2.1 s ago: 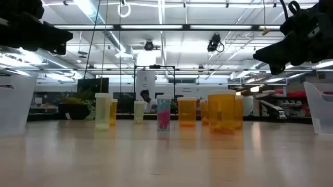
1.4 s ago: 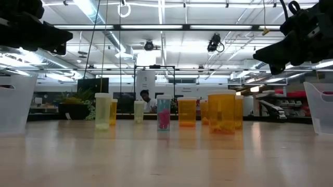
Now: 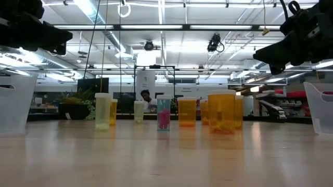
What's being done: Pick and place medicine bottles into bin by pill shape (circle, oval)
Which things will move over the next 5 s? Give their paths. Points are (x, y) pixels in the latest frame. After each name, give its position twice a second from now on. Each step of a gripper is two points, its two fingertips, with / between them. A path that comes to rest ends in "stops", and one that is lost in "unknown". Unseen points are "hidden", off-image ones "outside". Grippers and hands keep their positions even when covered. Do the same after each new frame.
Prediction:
robot's left gripper: (71, 35)/(70, 34) (71, 34)/(70, 32) (79, 36)/(78, 34) (92, 70)/(92, 69) (88, 93)/(89, 91) (92, 101)/(94, 93) (95, 99)/(95, 91) (91, 97)/(87, 88) (96, 111)/(92, 106) (103, 116)/(101, 114) (105, 115)/(104, 114)

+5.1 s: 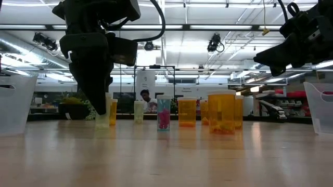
tall pale yellow pill bottle: (103, 112) (97, 98) (58, 62) (15, 35) hidden hidden hidden hidden hidden hidden hidden
robot's left gripper: (105, 115)/(104, 114) (105, 110)/(103, 108) (64, 67)/(58, 53) outside outside outside outside outside outside outside outside

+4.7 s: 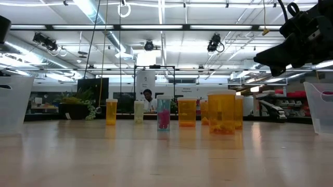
robot's left gripper: outside outside outside outside outside (48, 69)/(45, 63) (90, 78)/(92, 76) (97, 96)/(100, 95) (106, 108)/(109, 106) (113, 109)/(115, 107) (111, 109)/(112, 107)
robot's right gripper: (256, 57)/(253, 60) (256, 57)/(253, 60) (256, 57)/(253, 60) (256, 57)/(253, 60) (256, 57)/(253, 60) (256, 57)/(253, 60) (256, 57)/(253, 60) (256, 58)/(254, 60) (257, 59)/(254, 62) (257, 63)/(254, 66) (257, 65)/(255, 68)

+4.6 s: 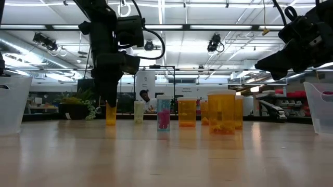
slim amber pill bottle: (111, 112) (106, 107) (101, 102) (86, 84) (66, 65) (45, 59) (15, 52) hidden hidden hidden hidden
robot's left gripper: (113, 109)/(115, 107) (111, 109)/(112, 107) (103, 102)/(104, 100) (90, 78)/(91, 72) (69, 65)/(69, 56) (49, 60)/(48, 49) (13, 52)/(9, 37) outside outside outside outside

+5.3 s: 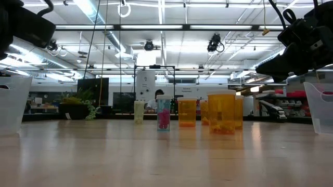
robot's left gripper: outside outside outside outside (59, 65)/(62, 59) (106, 67)/(110, 61) (134, 79)/(138, 71) (136, 95)/(139, 87) (143, 103)/(144, 99) (158, 112)/(158, 109) (164, 111)/(165, 108)

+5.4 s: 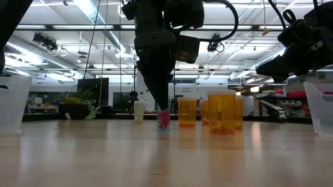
blue bottle with pink pills: (164, 113) (164, 113) (138, 103) (112, 92) (77, 81) (31, 59) (1, 29) hidden hidden hidden hidden
robot's left gripper: (165, 110)/(165, 109) (165, 110)/(165, 109) (152, 91)/(153, 88) (121, 86)/(119, 81) (74, 79)/(68, 75) (30, 65)/(21, 59) outside outside outside outside outside

